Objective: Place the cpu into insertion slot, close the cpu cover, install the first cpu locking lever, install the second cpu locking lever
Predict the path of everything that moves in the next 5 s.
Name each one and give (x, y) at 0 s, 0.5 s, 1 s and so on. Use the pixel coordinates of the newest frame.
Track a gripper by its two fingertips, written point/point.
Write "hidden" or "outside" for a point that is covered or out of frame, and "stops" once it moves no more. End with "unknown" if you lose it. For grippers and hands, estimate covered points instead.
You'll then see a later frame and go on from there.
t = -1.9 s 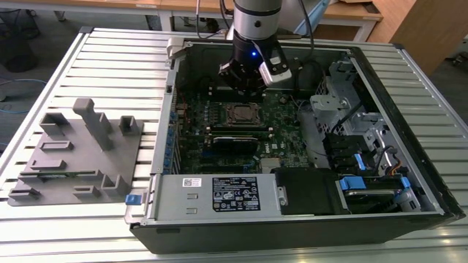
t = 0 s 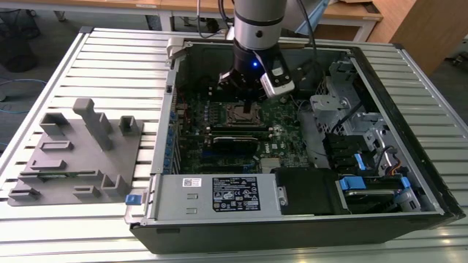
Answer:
gripper: (248, 117)/(248, 117) (248, 119)/(248, 119) (245, 119)/(245, 119) (242, 119)/(242, 119) (242, 119)/(241, 119) stops

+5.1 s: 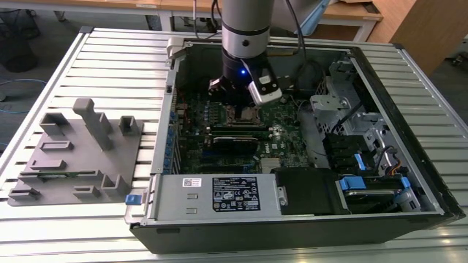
gripper: (240, 122)/(239, 122) (238, 123)/(238, 123) (237, 124)/(237, 124) (237, 124)/(237, 124) (237, 124)/(237, 124) (237, 124)/(237, 124) (237, 126)/(237, 126) (236, 127)/(236, 127) (235, 129)/(235, 129) stops

